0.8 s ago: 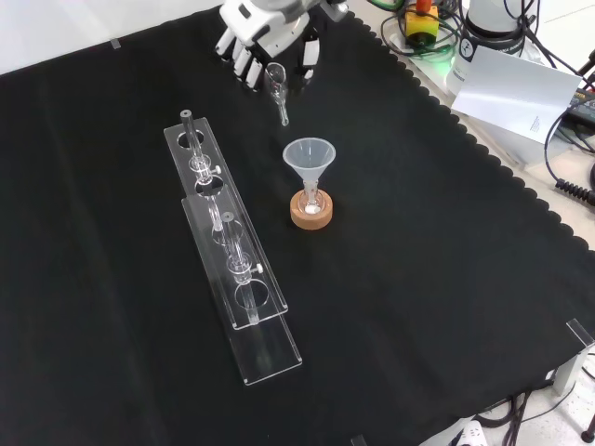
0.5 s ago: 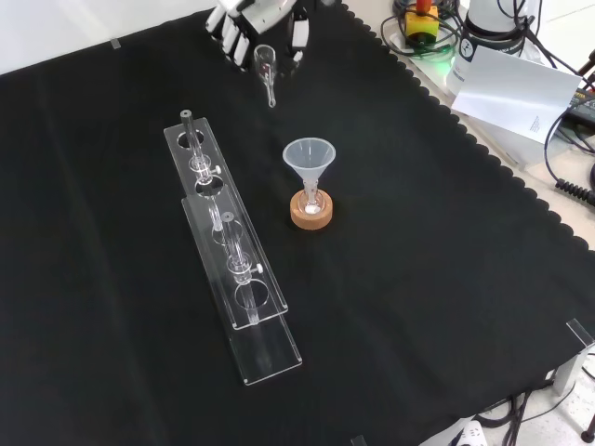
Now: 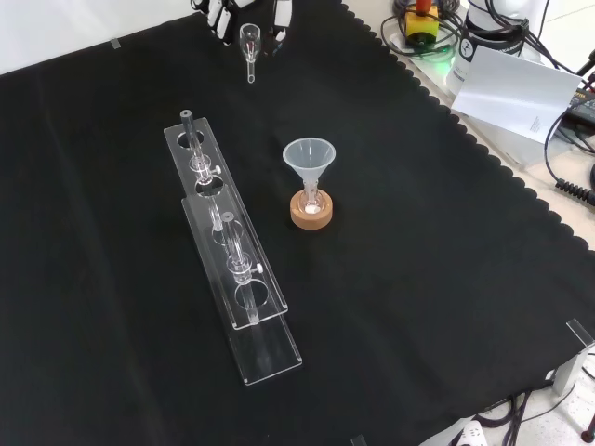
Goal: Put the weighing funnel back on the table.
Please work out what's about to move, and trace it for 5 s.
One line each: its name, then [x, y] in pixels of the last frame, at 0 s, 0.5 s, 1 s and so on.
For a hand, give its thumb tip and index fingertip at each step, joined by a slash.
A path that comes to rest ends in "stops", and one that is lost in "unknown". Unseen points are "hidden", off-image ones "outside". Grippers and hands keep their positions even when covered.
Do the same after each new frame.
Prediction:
glass weighing funnel: [250, 48] [242, 44] [252, 81] [261, 114] [262, 130] [262, 142] [260, 151] [256, 156] stops
white robot hand: [270, 53]/[228, 44] [260, 48]/[219, 39] [271, 84]/[230, 80] [279, 116]/[239, 115] [280, 132]/[242, 131] [279, 144]/[242, 143] [276, 152]/[240, 151] [272, 158]/[236, 157] stops

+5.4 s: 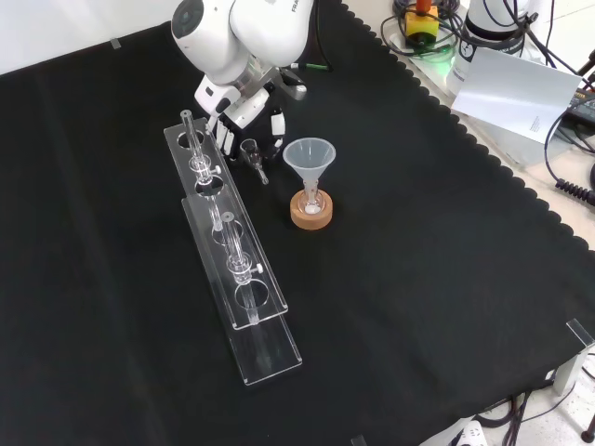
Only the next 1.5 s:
white robot hand: [268, 159]/[233, 161] [268, 141]/[226, 143] [268, 123]/[218, 126] [268, 109]/[212, 111]

